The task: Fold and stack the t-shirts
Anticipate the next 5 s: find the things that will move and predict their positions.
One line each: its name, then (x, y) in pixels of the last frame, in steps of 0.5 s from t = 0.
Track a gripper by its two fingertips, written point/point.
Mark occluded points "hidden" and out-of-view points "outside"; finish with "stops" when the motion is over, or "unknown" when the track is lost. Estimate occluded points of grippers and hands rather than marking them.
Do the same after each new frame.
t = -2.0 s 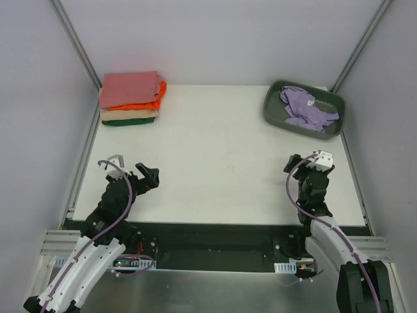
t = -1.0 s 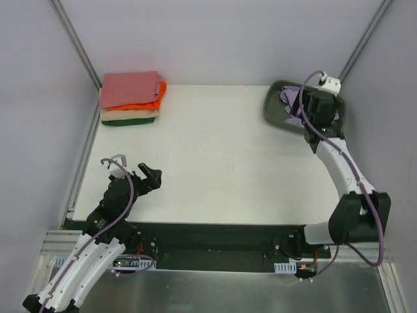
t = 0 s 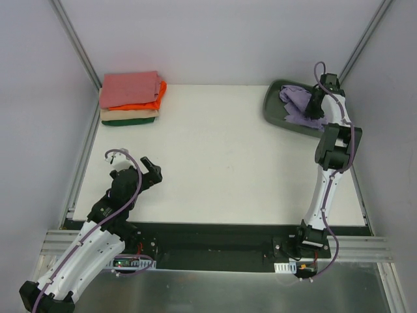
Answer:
purple t-shirt: (306, 108) (311, 98) (257, 107) (229, 143) (223, 160) (223, 160) (223, 160) (222, 160) (221, 160) (218, 157) (218, 161)
robot's left gripper: (139, 175)/(159, 167) (143, 173)/(161, 166) (145, 176)/(163, 170) (143, 181)/(161, 174) (152, 185)/(170, 177) (172, 186)/(183, 181) (182, 180)/(182, 180) (175, 176)/(175, 176) (171, 172)/(171, 172) (161, 153)/(161, 153) (129, 125)/(129, 125)
robot's right gripper: (307, 117)/(310, 118) (318, 77)/(319, 77) (284, 54)/(285, 54) (244, 105)/(262, 102) (258, 164)/(280, 164) (257, 176)/(277, 178) (257, 181)/(277, 183) (247, 172)/(265, 173) (252, 168)/(256, 168) (271, 141)/(271, 141) (317, 101)/(317, 101)

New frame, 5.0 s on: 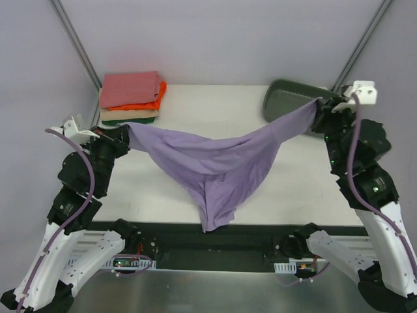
purple t-shirt: (218, 162) (233, 148) (228, 154) (218, 160) (206, 157) (207, 157) (211, 158) (228, 158) (233, 158) (235, 158) (248, 156)
robot's left gripper: (127, 123)/(127, 123) (89, 119)/(89, 119) (67, 107)/(67, 107) (119, 88)/(120, 87) (126, 130)/(147, 122) (163, 168)/(182, 161) (188, 188)/(206, 182) (231, 191)/(249, 188) (184, 165)/(205, 161) (171, 172)/(191, 166) (170, 182)/(189, 175)
robot's right gripper: (320, 99)/(320, 99) (392, 73)/(392, 73) outside (307, 50)/(307, 50) (257, 103)/(279, 98) (231, 178)/(250, 173) (237, 183)/(257, 183) (264, 165)/(282, 173) (239, 193)/(259, 192) (248, 175)/(265, 184) (281, 155)/(298, 166)

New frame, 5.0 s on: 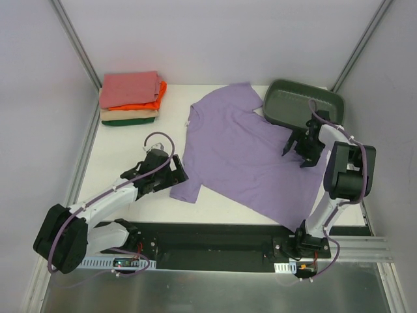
purple t-shirt: (249, 155) (249, 155) (248, 156) (247, 159) (250, 161) (251, 161) (251, 161) (251, 161) (251, 161) (249, 161) (242, 161)
robot's left gripper: (168, 184)/(187, 177) (169, 194)/(180, 188) (171, 188)/(171, 188) (175, 175)/(175, 175) (235, 189)/(239, 190) (212, 193)/(233, 198) (203, 179)/(219, 177) (207, 175)/(217, 174) (213, 175)/(215, 175) (200, 172)/(200, 172) (162, 184)/(162, 184)
robot's right gripper: (283, 155)/(301, 166) (277, 168)/(297, 175) (267, 178)/(286, 182) (270, 182)/(290, 187) (280, 182)/(301, 188) (280, 183)/(301, 189) (267, 187)/(285, 193) stops

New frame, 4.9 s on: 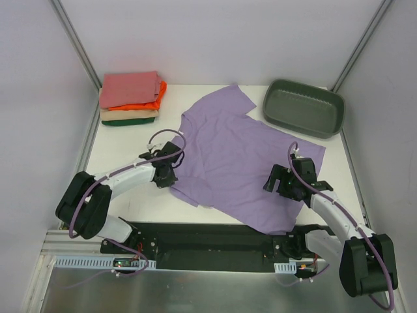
purple t-shirt: (243, 160) (237, 161) (236, 161) (235, 161) (235, 161) (233, 162) (228, 165) (224, 167) (220, 170) (217, 172) (215, 172)
robot's left gripper: (169, 184)/(169, 184) (151, 181)/(152, 180) (142, 184)/(159, 177) (156, 199)/(164, 194) (163, 194)/(164, 193) (152, 197)/(152, 197) (132, 213)/(136, 210) (135, 189)/(154, 175) (160, 174)/(180, 165) (150, 182)/(169, 171) (145, 190)/(164, 179)
robot's right gripper: (265, 188)/(283, 194) (265, 188)/(283, 194) (264, 188)/(283, 194) (264, 188)/(283, 194) (264, 188)/(283, 194) (264, 188)/(283, 194) (264, 187)/(283, 194) (268, 191)/(287, 197) (275, 184)/(295, 191) (277, 176)/(297, 183) (273, 163)/(293, 169)

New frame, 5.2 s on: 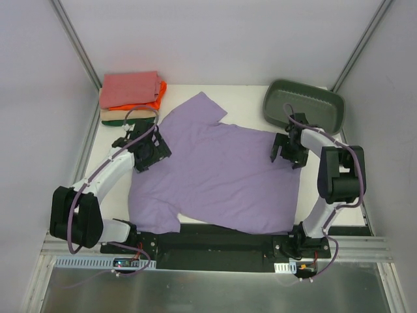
purple t-shirt: (214, 171) (216, 171) (217, 171) (218, 168) (218, 164) (218, 162) (218, 162) (220, 156) (220, 153) stops
robot's left gripper: (149, 167)/(168, 155) (165, 148)/(184, 139) (162, 156)/(179, 146) (158, 160)/(175, 149) (162, 143)/(179, 133) (161, 140)/(178, 130) (153, 187)/(172, 176) (161, 173)/(179, 163) (159, 164)/(176, 153) (142, 203)/(156, 189) (146, 200)/(151, 195)
robot's right gripper: (274, 161)/(294, 167) (283, 155)/(302, 161) (283, 155)/(302, 161) (280, 151)/(300, 156) (285, 146)/(304, 150) (288, 145)/(309, 151) (276, 174)/(295, 182) (274, 167)/(293, 175) (282, 157)/(302, 165) (291, 170)/(309, 182) (294, 169)/(313, 181)

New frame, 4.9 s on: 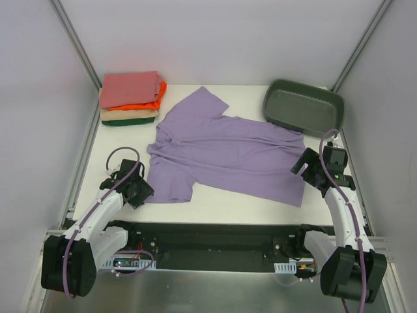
robot's left gripper: (144, 202)/(152, 194) (152, 196)/(152, 196) (152, 195)/(152, 195) (153, 194)/(153, 194) (154, 194)/(154, 194) (154, 192)/(154, 192) (154, 192)/(154, 192) (154, 192)/(154, 192) (153, 193)/(153, 193) (148, 190)/(148, 190) (140, 196)/(140, 196)
robot's right gripper: (293, 169)/(312, 181) (296, 170)/(315, 183) (294, 186)/(312, 201) (289, 196)/(304, 210) (291, 200)/(300, 209) (294, 203)/(299, 208) (294, 203)/(299, 207) (297, 204)/(298, 205) (297, 197)/(297, 197) (299, 196)/(299, 196) (304, 202)/(304, 202)

